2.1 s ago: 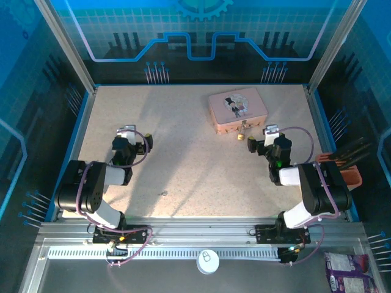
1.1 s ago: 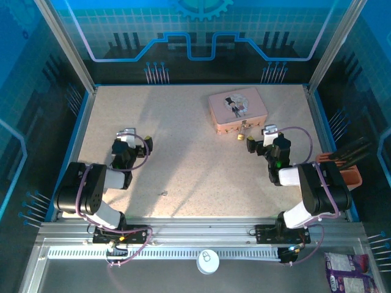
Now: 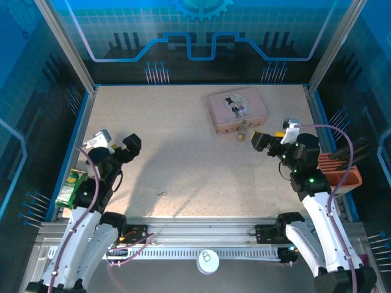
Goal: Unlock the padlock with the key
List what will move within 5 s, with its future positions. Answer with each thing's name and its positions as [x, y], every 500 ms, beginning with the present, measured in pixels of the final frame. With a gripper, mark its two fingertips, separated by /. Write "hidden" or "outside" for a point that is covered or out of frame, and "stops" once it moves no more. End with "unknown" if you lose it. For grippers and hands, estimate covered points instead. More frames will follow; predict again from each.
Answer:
small metal key: [163, 193] [163, 193] [163, 193] hidden hidden hidden hidden hidden [185, 171] [185, 165] [186, 159]
robot's left gripper: [116, 145]/[134, 135] [138, 166]/[157, 160] [115, 167]/[136, 159] [104, 172]/[125, 161] [104, 172]/[125, 162] [106, 172]/[126, 162] [106, 172]/[127, 162] [117, 169]/[137, 161] [154, 166]/[167, 161] [171, 162]/[179, 158] [170, 160]/[178, 160]
robot's right gripper: [256, 132]/[275, 133] [210, 170]/[228, 167] [169, 189]/[183, 184] [159, 194]/[169, 190] [159, 196]/[167, 193] [164, 195]/[167, 193] [166, 194]/[166, 194] [176, 187]/[176, 187] [188, 169]/[188, 169] [187, 159]/[188, 159] [188, 155]/[188, 155]

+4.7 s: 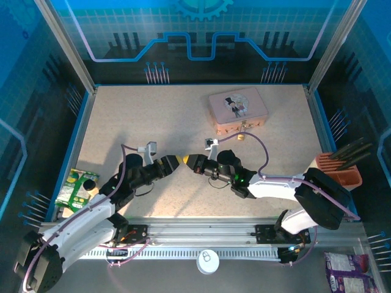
small metal key: [183, 162] [188, 156] [188, 156] [188, 156] [188, 156] [190, 154] [200, 154] [210, 156] [213, 159] stops
robot's left gripper: [173, 163]/[180, 159] [173, 162]/[181, 167] [187, 161]/[191, 169] [189, 160]/[191, 163] [189, 159]/[189, 160] [189, 157]/[189, 157] [202, 150]/[202, 150] [208, 157]/[208, 157] [211, 155]/[211, 155] [213, 156]/[213, 156] [213, 158]/[213, 158]
robot's right gripper: [185, 158]/[186, 158] [189, 151]/[189, 151] [190, 150]/[190, 150] [188, 152]/[189, 152] [189, 152]/[189, 152] [193, 151]/[196, 152] [223, 155]/[227, 159] [226, 157]/[228, 162] [219, 156]/[220, 161] [218, 157]/[219, 161] [216, 159]/[217, 161]

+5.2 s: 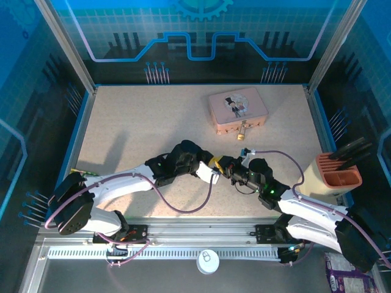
small metal key: [214, 161] [219, 156] [218, 152] [213, 150] [207, 147] stops
robot's left gripper: [213, 158]/[213, 158] [203, 146]/[206, 154] [191, 136]/[197, 139] [203, 145]/[207, 145] [206, 145]/[207, 144] [206, 144]/[206, 144] stops
robot's right gripper: [216, 159]/[216, 160] [220, 155]/[221, 156] [219, 151]/[219, 151] [209, 148]/[209, 148] [208, 147]/[208, 147] [209, 147]/[209, 147] [210, 148]/[211, 149] [207, 148]/[207, 149] stops

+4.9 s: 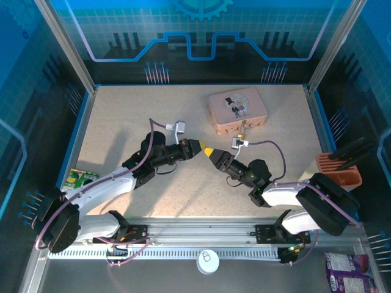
small metal key: [205, 148] [205, 148] [214, 144] [245, 144] [278, 153] [285, 156] [285, 158] [283, 158] [276, 157] [263, 156] [249, 159]
pink tin box: [238, 110] [238, 110] [238, 110] [238, 110] [238, 110] [238, 110] [238, 110] [237, 110] [226, 111] [209, 117] [206, 126]
robot's left gripper: [204, 144]/[204, 144] [204, 143]/[204, 143] [195, 143]/[200, 142] [197, 139]/[206, 137] [231, 136]/[243, 137] [236, 134]/[247, 136] [235, 134]/[246, 136] [236, 134]/[241, 136] [218, 135]/[223, 136] [187, 140]/[193, 141] [182, 157]/[188, 157]
robot's right gripper: [206, 149]/[206, 150] [206, 150]/[206, 150] [213, 146]/[213, 146] [250, 146]/[250, 146] [281, 156]/[282, 156] [290, 161]/[290, 161] [286, 162]/[287, 162] [285, 162]/[285, 162] [278, 161]/[278, 161] [263, 158]/[263, 158] [248, 160]/[249, 159]

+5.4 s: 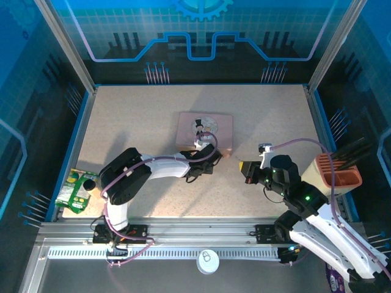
small metal key: [239, 161] [237, 161] [232, 164] [227, 165] [225, 165] [227, 168] [224, 171] [218, 173] [213, 172] stops
robot's right gripper: [241, 163]/[242, 163] [239, 165]/[239, 165] [233, 167]/[234, 167] [230, 168]/[230, 168] [228, 169]/[228, 169] [230, 170]/[230, 170] [226, 174]/[226, 174] [220, 176]/[220, 177] [215, 176]/[215, 176] stops

